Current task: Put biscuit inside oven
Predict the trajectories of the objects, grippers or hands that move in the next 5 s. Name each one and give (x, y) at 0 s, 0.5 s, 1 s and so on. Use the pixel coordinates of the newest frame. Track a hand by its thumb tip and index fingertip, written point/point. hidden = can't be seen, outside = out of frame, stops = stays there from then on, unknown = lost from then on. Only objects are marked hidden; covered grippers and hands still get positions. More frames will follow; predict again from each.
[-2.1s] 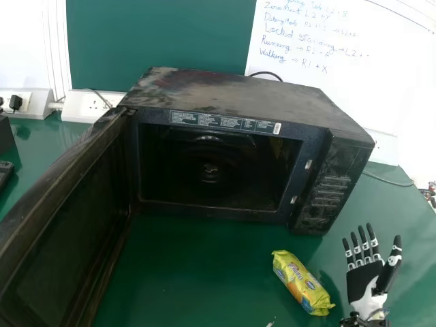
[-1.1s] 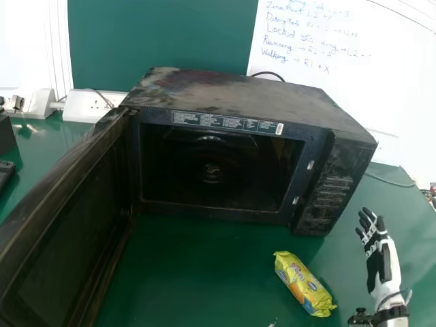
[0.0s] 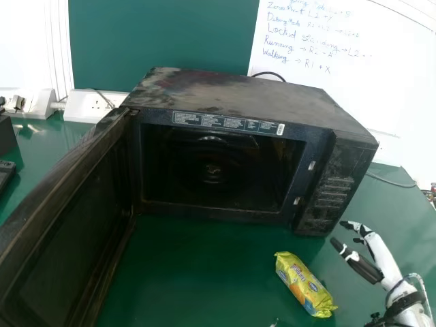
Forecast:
right robot hand: (331, 238)/(340, 223) (314, 265)/(328, 243) (308, 270)/(325, 248) (302, 279)/(322, 256) (305, 280)/(330, 249) (302, 288)/(332, 252) (292, 295)/(323, 257) (283, 302)/(314, 263) (295, 299)/(322, 263) (294, 299)/(321, 264) (285, 295)/(311, 260)

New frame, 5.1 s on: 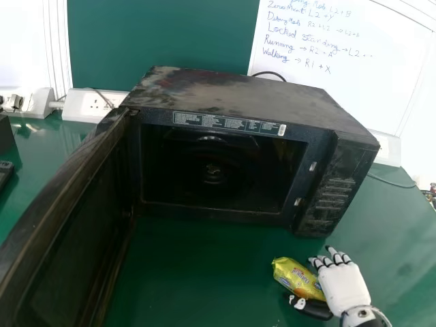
yellow biscuit packet: (305, 283) (303, 284) (301, 284) (300, 282) (300, 277) (298, 273) (297, 270) (297, 266) (283, 261) (267, 247) (250, 236)
right robot hand: (283, 294)/(309, 260) (279, 297)/(305, 261) (274, 300)/(300, 262) (280, 304)/(306, 266) (284, 294)/(310, 262) (285, 288)/(309, 261) (286, 282)/(310, 260) (288, 277)/(311, 260) (279, 275)/(298, 254) (260, 260)/(283, 239) (241, 248)/(266, 227)

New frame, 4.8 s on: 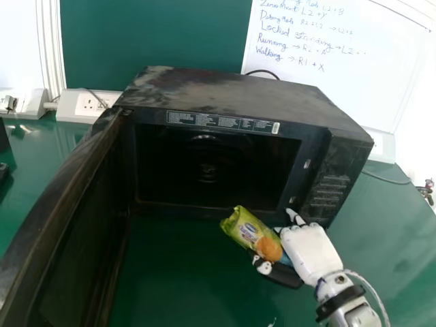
yellow biscuit packet: (258, 239) (238, 230) (232, 215) (228, 202) (224, 183) (222, 168) (219, 157) (216, 148) (215, 143) (215, 153) (216, 145)
black microwave door: (77, 228) (80, 228) (80, 228) (80, 228) (81, 228) (81, 227) (81, 224) (81, 219) (81, 216) (82, 218) (82, 212)
right robot hand: (249, 251)/(274, 230) (230, 243)/(255, 222) (223, 228)/(248, 209) (220, 214)/(245, 198) (216, 194)/(240, 178) (213, 179)/(237, 163) (210, 168)/(234, 152) (207, 159)/(230, 143) (206, 154)/(229, 137) (205, 163)/(228, 147) (206, 155)/(228, 139)

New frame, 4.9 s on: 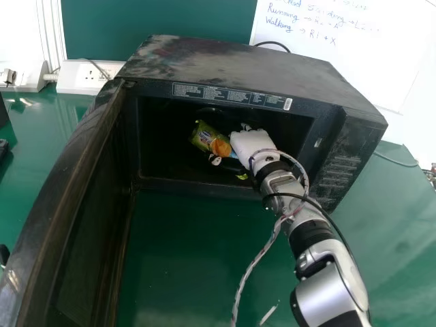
yellow biscuit packet: (216, 144) (214, 149) (214, 154) (215, 161) (214, 151) (213, 159) (211, 161) (209, 163) stops
right robot hand: (206, 155)/(228, 138) (204, 158)/(226, 142) (204, 162)/(225, 148) (206, 170)/(227, 156) (204, 159)/(225, 145) (203, 167)/(224, 153) (199, 169)/(223, 151) (195, 171)/(221, 148) (193, 172)/(220, 148) (193, 159)/(219, 139) (206, 154)/(226, 140)
left robot hand: (2, 245)/(30, 234) (3, 247)/(30, 235) (3, 250)/(31, 238) (4, 253)/(31, 240) (5, 243)/(33, 231) (4, 252)/(31, 240) stops

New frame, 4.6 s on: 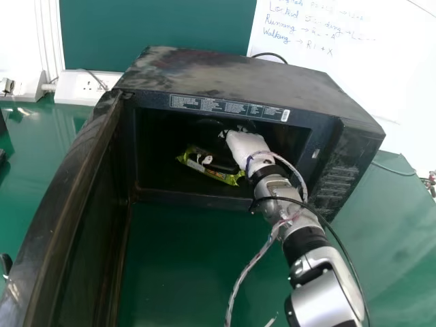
black microwave door: (83, 219) (84, 220) (85, 221) (85, 221) (85, 221) (85, 221) (85, 221) (85, 221) (85, 221) (89, 224) (98, 225)
right robot hand: (193, 156)/(219, 136) (210, 154)/(228, 141) (227, 151)/(238, 146) (247, 151)/(250, 153) (281, 161)/(272, 163) (307, 170)/(291, 171) (326, 177)/(308, 177) (354, 185)/(339, 185) (366, 198)/(346, 197) (369, 199)/(351, 199) (372, 200)/(354, 200)
left robot hand: (4, 255)/(31, 242) (5, 254)/(32, 241) (5, 252)/(33, 240) (6, 251)/(34, 240) (7, 251)/(34, 239) (9, 251)/(36, 239) (10, 251)/(36, 239) (8, 250)/(35, 238) (9, 251)/(36, 238) (23, 261)/(53, 228) (41, 269)/(71, 218)

